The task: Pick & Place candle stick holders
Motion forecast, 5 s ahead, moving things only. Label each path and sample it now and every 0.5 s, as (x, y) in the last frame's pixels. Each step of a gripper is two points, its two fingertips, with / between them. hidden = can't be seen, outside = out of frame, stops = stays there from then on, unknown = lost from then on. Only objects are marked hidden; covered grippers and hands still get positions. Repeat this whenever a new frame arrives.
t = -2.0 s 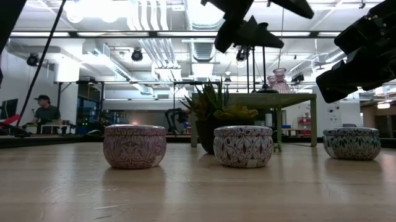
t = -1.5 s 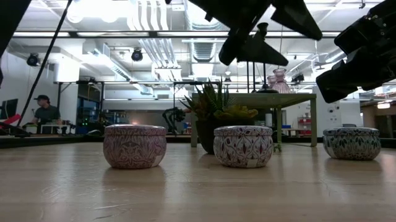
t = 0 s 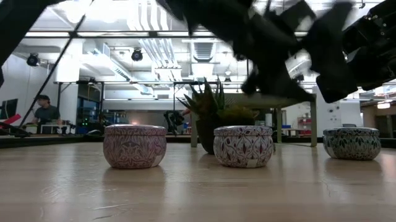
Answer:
white and purple patterned candle tin: (243, 147) (243, 147) (244, 147) (245, 147) (247, 147) (256, 120) (261, 62) (240, 41) (231, 45) (224, 51) (217, 58)
robot's left gripper: (320, 81)/(364, 61) (261, 62)/(301, 28) (230, 112)/(269, 95) (231, 125)/(272, 111) (246, 137)/(291, 127) (253, 131)/(295, 117) (265, 52)/(301, 18) (235, 39)/(261, 18) (224, 42)/(246, 26) (214, 51)/(235, 38) (210, 57)/(228, 47)

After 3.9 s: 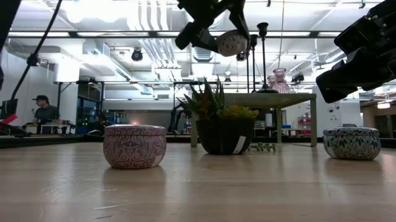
white and purple patterned candle tin: (232, 43) (225, 50) (219, 57) (213, 63) (209, 68) (206, 65) stops
robot's left gripper: (226, 41)/(248, 25) (216, 47)/(237, 34) (210, 57)/(229, 46) (207, 60)/(226, 50) (203, 65)/(220, 56) (202, 61)/(218, 53) (200, 61)/(216, 53) stops

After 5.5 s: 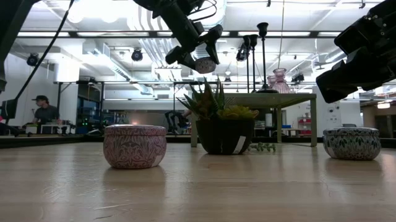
white and purple patterned candle tin: (205, 65) (206, 66) (209, 68) (220, 77) (222, 89) (218, 94) stops
robot's left gripper: (200, 62)/(216, 54) (200, 61)/(216, 53) (202, 62)/(217, 54) (216, 73)/(231, 66) (216, 85)/(232, 80) (213, 90)/(228, 86) (212, 89)/(230, 84) (216, 71)/(233, 65) (216, 68)/(234, 61) stops

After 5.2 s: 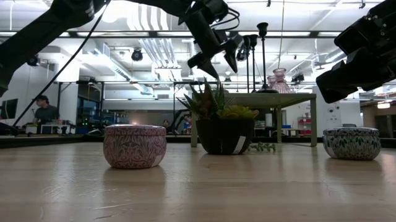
robot's left gripper: (217, 69)/(235, 62) (218, 68)/(236, 60) (219, 68)/(237, 61) (220, 67)/(238, 60) (220, 69)/(239, 60) (231, 61)/(253, 47) (238, 52)/(265, 32) (237, 51)/(264, 33) (237, 51)/(264, 33) (239, 54)/(268, 30) (226, 51)/(265, 19)

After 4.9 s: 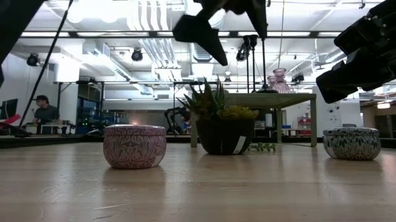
pink patterned candle tin: (135, 147) (134, 142) (135, 140) (142, 147) (144, 147) (156, 146) (176, 127) (197, 96) (218, 65) (223, 72) (227, 79)
robot's left gripper: (230, 52)/(266, 20) (174, 90)/(219, 67) (124, 119)/(165, 110) (131, 125)/(178, 112) (127, 145)/(170, 137) (150, 140)/(186, 132) (159, 134)/(192, 127) (196, 68)/(222, 52) (211, 64)/(229, 51) (215, 75)/(232, 63) (218, 77)/(236, 69)

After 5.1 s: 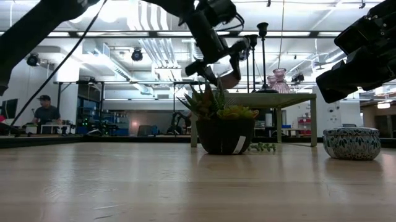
pink patterned candle tin: (228, 80) (228, 86) (228, 89) stops
succulent plant in black pot: (223, 121) (223, 121) (223, 121) (223, 121) (223, 121) (223, 121) (224, 121) (228, 119) (211, 121) (198, 122) (198, 122)
robot's left gripper: (219, 78)/(237, 70) (218, 86)/(237, 78) (217, 86)/(239, 76) (233, 64)/(254, 49) (275, 32)/(305, 2) (300, 45)/(337, 11) (310, 83)/(354, 60) (334, 111)/(388, 97) (330, 98)/(382, 80) (326, 85)/(379, 63) (329, 95)/(384, 82)

